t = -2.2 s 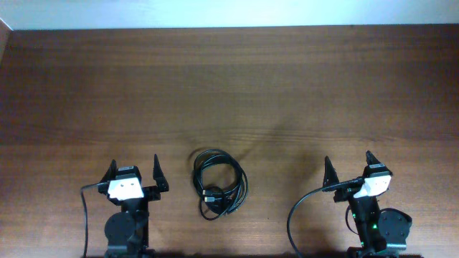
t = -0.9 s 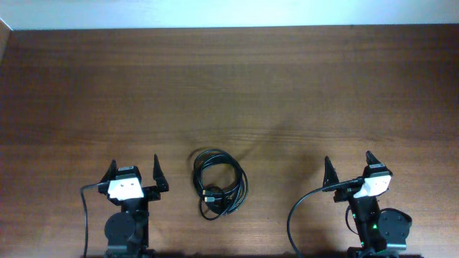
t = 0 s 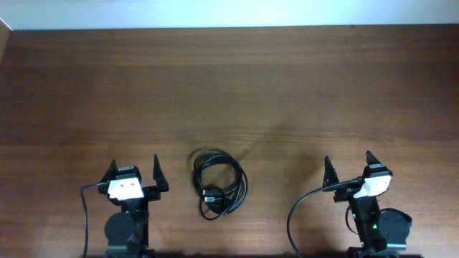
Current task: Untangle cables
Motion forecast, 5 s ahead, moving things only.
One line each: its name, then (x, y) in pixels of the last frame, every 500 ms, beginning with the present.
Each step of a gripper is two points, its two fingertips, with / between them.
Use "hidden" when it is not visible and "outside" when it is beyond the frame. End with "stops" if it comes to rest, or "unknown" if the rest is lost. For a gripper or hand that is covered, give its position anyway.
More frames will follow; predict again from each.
robot's left gripper: (116, 161)/(155, 156) (116, 161)/(155, 156) (121, 160)/(159, 156) (126, 166)/(165, 165) (137, 168)/(175, 173) (150, 169)/(186, 177) (148, 171)/(184, 176) (149, 175)/(184, 178) (156, 165)/(191, 171) (176, 160)/(210, 171) (181, 157)/(214, 167)

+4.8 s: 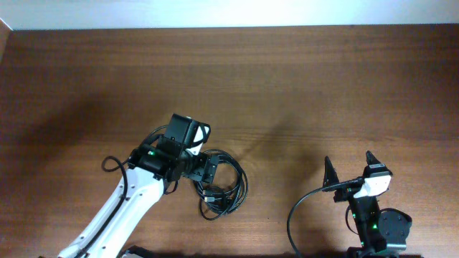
black cable bundle: (219, 186) (219, 186) (219, 186) (219, 186) (219, 186) (219, 186) (218, 184) (228, 160) (228, 149) (226, 144) (233, 139)
robot's left gripper: (181, 156)/(214, 167) (182, 159)/(215, 169) (183, 167)/(214, 177) (182, 175)/(214, 184) (185, 180)/(210, 187) (188, 182)/(206, 186) (199, 176)/(201, 177) (211, 151)/(212, 151) (200, 144)/(202, 144) (204, 143)/(206, 142) (208, 139)/(209, 138)
robot's right gripper: (328, 157)/(365, 152) (328, 157)/(365, 152) (328, 157)/(365, 152) (328, 157)/(365, 152) (328, 157)/(365, 152) (328, 157)/(365, 152) (328, 157)/(365, 152) (328, 157)/(365, 152) (328, 157)/(365, 152) (325, 157)/(363, 150) (311, 170)/(338, 163)

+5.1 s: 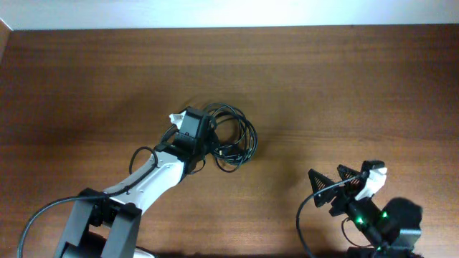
black cable bundle: (234, 138) (236, 130) (241, 131) (245, 132) (247, 132) (247, 133) (247, 134) (245, 134) (229, 132) (219, 130) (219, 130)
robot's left gripper: (208, 138)/(210, 138) (212, 135)/(213, 133) (222, 139)/(223, 137) (226, 140)/(227, 139) (229, 142)/(230, 141) (229, 142)/(230, 141) (230, 143)/(230, 142) (230, 143)/(230, 142) (205, 137)/(206, 136) (199, 137)/(199, 135) (198, 131)/(199, 130)
robot's right gripper: (311, 171)/(337, 167) (297, 163)/(315, 162) (259, 167)/(272, 162) (248, 167)/(262, 162) (248, 166)/(260, 162) (243, 167)/(255, 164) (247, 158)/(252, 157) (246, 164)/(246, 164) (244, 171)/(244, 171) (241, 172)/(246, 170) (237, 174)/(251, 167)

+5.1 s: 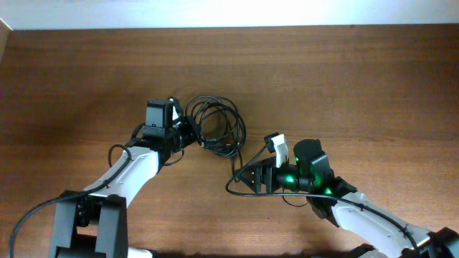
black cable bundle: (219, 130) (228, 141) (236, 150) (239, 152) (238, 150) (234, 145) (238, 146) (242, 149) (248, 152) (252, 154) (252, 151)
robot's left gripper: (199, 129)/(200, 129) (204, 126)/(205, 127) (222, 130)/(223, 131) (224, 131)/(225, 132) (228, 133)/(229, 133) (212, 126)/(213, 126) (224, 131)/(225, 131) (225, 132)/(226, 132) (232, 133)/(232, 133) (240, 137)/(240, 138) (232, 136)/(233, 137)
robot's right gripper: (237, 173)/(252, 166) (244, 157)/(261, 156) (259, 153)/(276, 157) (255, 156)/(272, 159) (254, 157)/(270, 158) (260, 159)/(278, 162) (260, 151)/(277, 152) (259, 148)/(277, 148) (262, 144)/(281, 145) (269, 147)/(292, 151) (296, 150)/(322, 162)

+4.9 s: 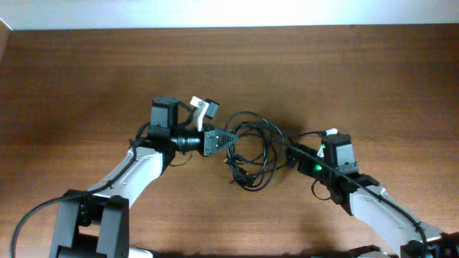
black cable bundle: (254, 152) (245, 145) (244, 144) (247, 149) (253, 155) (254, 157) (252, 153) (245, 146) (248, 151) (251, 155) (248, 152)
robot's left gripper: (236, 137)/(237, 138) (222, 133)/(223, 134) (220, 133)/(221, 133) (228, 134)/(228, 135) (235, 138)/(236, 139) (237, 140)/(237, 141) (233, 136)/(234, 137) (222, 131)/(223, 131) (230, 136)/(231, 137) (234, 139)/(234, 140) (227, 136)/(228, 137)
robot's right gripper: (290, 151)/(316, 162) (321, 147)/(345, 165) (300, 144)/(320, 151) (280, 154)/(298, 152) (259, 159)/(280, 153) (266, 158)/(291, 160) (271, 159)/(297, 162) (263, 155)/(287, 154) (260, 157)/(283, 155) (273, 164)/(299, 166) (273, 160)/(299, 163)

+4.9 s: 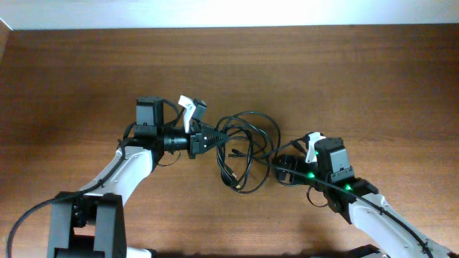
black cable bundle: (249, 153) (245, 148) (237, 142) (230, 137) (241, 138) (242, 135) (242, 135) (248, 135) (250, 135) (245, 133) (239, 131)
robot's left gripper: (227, 136)/(228, 137) (223, 132)/(224, 133) (215, 131)/(216, 130) (208, 129)/(209, 129) (224, 130)/(225, 129) (224, 127)/(225, 127) (224, 126)/(225, 126) (232, 127)/(233, 127) (232, 127)/(233, 127) (229, 125)/(229, 125) (218, 124)/(218, 123)
robot's right gripper: (274, 161)/(301, 164) (267, 158)/(292, 159) (262, 156)/(284, 156) (256, 151)/(276, 151) (259, 156)/(281, 159) (267, 157)/(292, 162) (252, 151)/(270, 149) (261, 154)/(284, 157) (270, 156)/(295, 163) (268, 159)/(294, 166) (258, 155)/(281, 160)

